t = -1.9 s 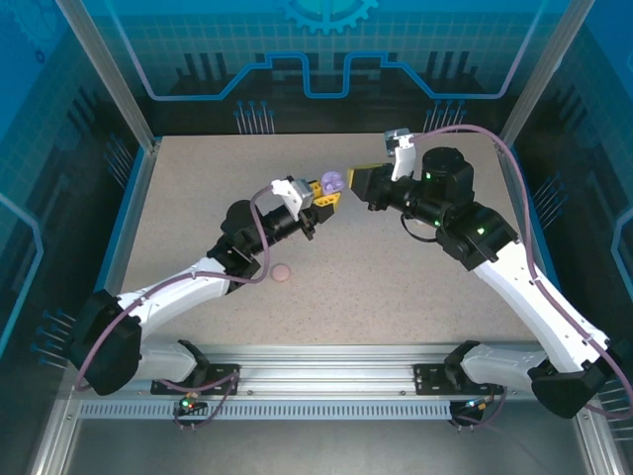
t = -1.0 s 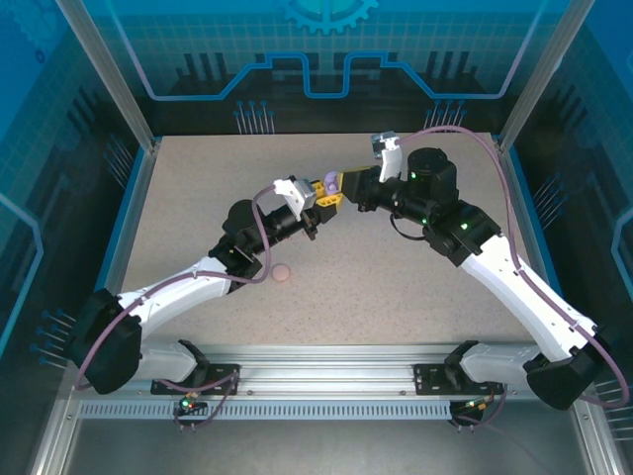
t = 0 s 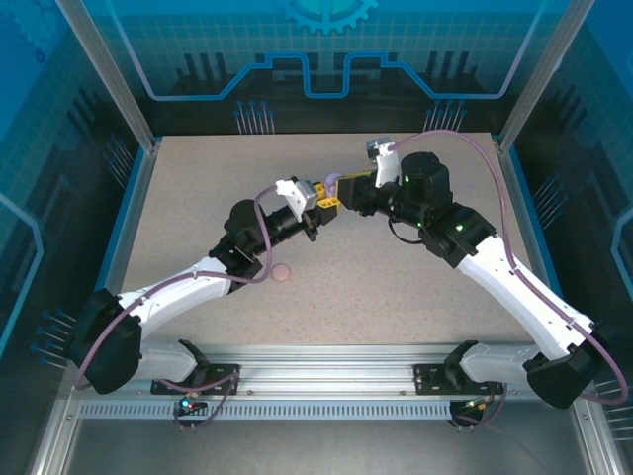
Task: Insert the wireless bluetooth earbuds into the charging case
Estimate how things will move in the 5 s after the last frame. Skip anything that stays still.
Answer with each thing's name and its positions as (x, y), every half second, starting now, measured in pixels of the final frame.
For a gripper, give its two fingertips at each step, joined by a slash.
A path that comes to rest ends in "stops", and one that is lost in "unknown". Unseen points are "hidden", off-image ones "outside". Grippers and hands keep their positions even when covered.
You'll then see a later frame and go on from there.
purple charging case: (335, 184) (336, 185) (339, 191) (346, 196) (362, 203) (377, 218) (380, 223) stops
robot's left gripper: (338, 189)/(342, 195) (338, 190)/(342, 195) (339, 193)/(343, 198) (344, 199)/(348, 204) (363, 213)/(367, 215) (379, 226)/(383, 225) (362, 227)/(388, 223) (324, 186)/(360, 189) (257, 182)/(296, 181) (194, 184)/(228, 165) (191, 189)/(224, 169)
robot's right gripper: (338, 182)/(348, 179) (354, 157)/(371, 153) (332, 149)/(342, 148) (343, 183)/(352, 182) (412, 205)/(429, 212) (413, 223)/(429, 231) (413, 213)/(432, 223) (409, 213)/(432, 224) (353, 238)/(380, 241) (294, 250)/(319, 246) (274, 266)/(298, 260)

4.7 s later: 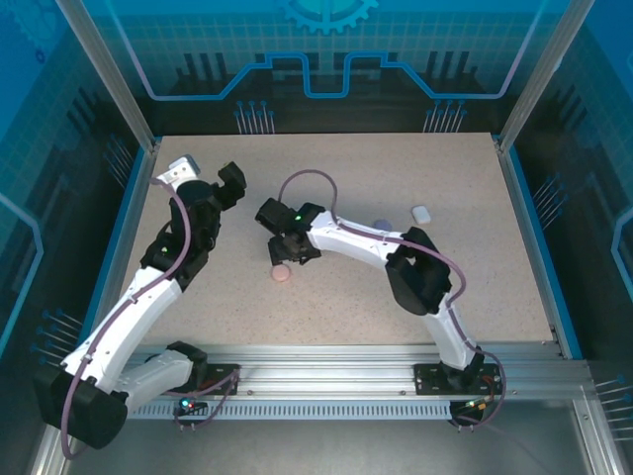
pink charging case: (281, 272) (281, 272) (281, 272) (286, 269) (311, 255) (336, 241) (347, 234) (341, 236) (339, 235) (338, 233) (338, 226)
robot's left gripper: (194, 185)/(228, 167) (190, 190)/(222, 170) (199, 192)/(231, 173) (209, 194)/(241, 177) (239, 222)/(264, 204) (298, 242)/(317, 232) (321, 243)/(336, 240) (330, 238)/(340, 236) (333, 237)/(340, 236) stops
robot's right gripper: (281, 256)/(306, 251) (271, 271)/(295, 265) (273, 274)/(294, 270) (279, 274)/(294, 271) (340, 249)/(355, 250) (353, 229)/(366, 236) (344, 224)/(354, 235) (335, 228)/(344, 240) (332, 227)/(341, 239) (331, 225)/(341, 238) (368, 194)/(382, 213)

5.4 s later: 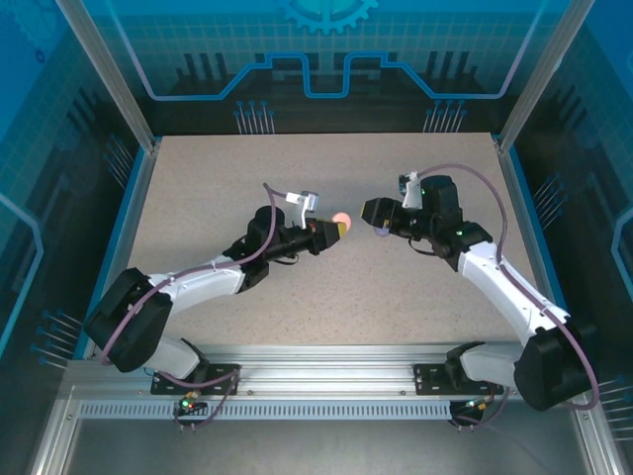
pink charging case: (341, 222) (341, 223) (340, 223) (344, 221) (347, 220) (348, 221) (348, 221) (351, 213) (347, 210) (335, 218) (331, 224)
robot's left gripper: (340, 225)/(343, 227) (340, 226)/(344, 227) (339, 228)/(343, 229) (341, 228)/(344, 230) (347, 224)/(350, 226) (348, 226)/(351, 227) (348, 226)/(351, 227) (341, 223)/(354, 228) (318, 187)/(333, 197) (319, 219)/(328, 226) (323, 226)/(329, 229)
robot's right gripper: (363, 210)/(378, 216) (350, 213)/(362, 215) (349, 221)/(360, 225) (360, 218)/(370, 220) (357, 225)/(363, 224) (355, 224)/(360, 224) (354, 224)/(354, 224) (357, 216)/(357, 216) (353, 210)/(353, 210) (341, 219)/(341, 219) (336, 222)/(336, 222)

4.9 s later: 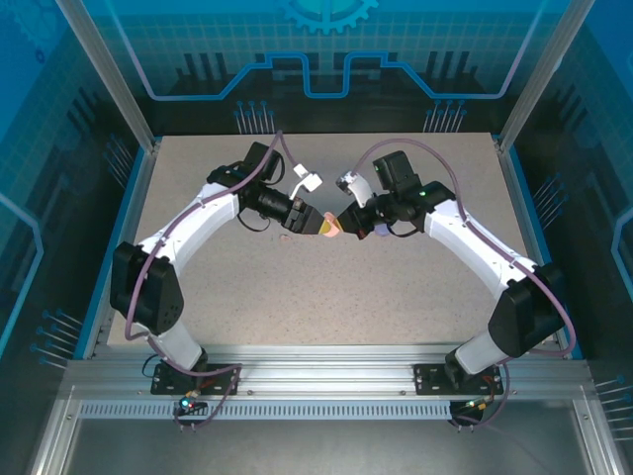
pink charging case: (331, 225) (329, 224) (329, 224) (320, 218) (310, 212) (295, 201) (268, 177) (263, 172) stops
robot's left gripper: (322, 225)/(329, 230) (324, 229)/(329, 231) (325, 230)/(328, 231) (327, 228)/(329, 230) (321, 225)/(323, 226) (295, 208)/(299, 210) (267, 179)/(272, 182) stops
robot's right gripper: (337, 222)/(337, 222) (335, 221)/(335, 221) (335, 221)/(335, 221) (336, 219)/(336, 219) (341, 201)/(355, 192) (347, 192)/(365, 191) (302, 224)/(316, 219) (303, 235)/(313, 230) stops

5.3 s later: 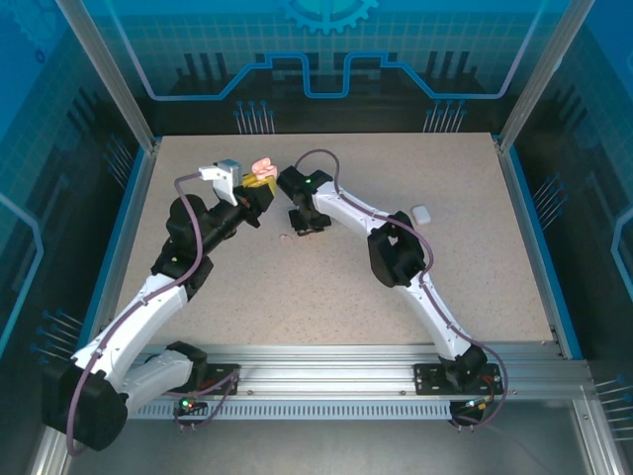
pink charging case: (264, 170) (265, 170) (270, 173) (283, 182) (299, 188) (308, 183) stops
robot's left gripper: (266, 176)/(271, 178) (266, 176)/(271, 178) (268, 177)/(274, 180) (284, 187)/(289, 191) (299, 193)/(304, 198) (308, 188)/(314, 193) stops
robot's right gripper: (306, 233)/(311, 232) (309, 234)/(313, 233) (320, 217)/(325, 216) (335, 178)/(341, 177) (347, 150)/(353, 149) (329, 155)/(335, 152) (313, 166)/(319, 164) (316, 170)/(322, 168) (320, 172)/(325, 170) (316, 181)/(320, 178) (312, 170)/(334, 159)

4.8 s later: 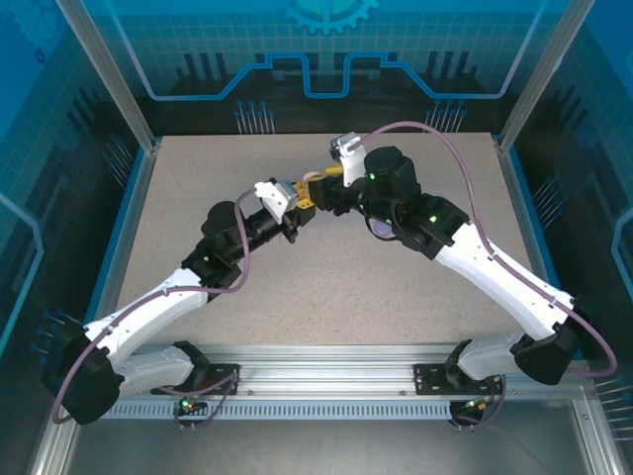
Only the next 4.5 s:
pink charging case: (314, 184) (306, 177) (286, 168) (263, 158) stops
pink earbud: hidden (311, 178) (293, 170) (270, 159) stops
robot's left gripper: (313, 189)/(318, 195) (307, 183)/(313, 188) (271, 165)/(278, 168) (264, 164)/(271, 167) stops
robot's right gripper: (311, 181)/(327, 173) (348, 152)/(373, 147) (316, 212)/(335, 210) (284, 229)/(300, 225) (276, 242)/(290, 238) (275, 243)/(291, 238) (276, 241)/(289, 235) (279, 241)/(288, 235) (280, 240)/(283, 238) (304, 236)/(306, 235)

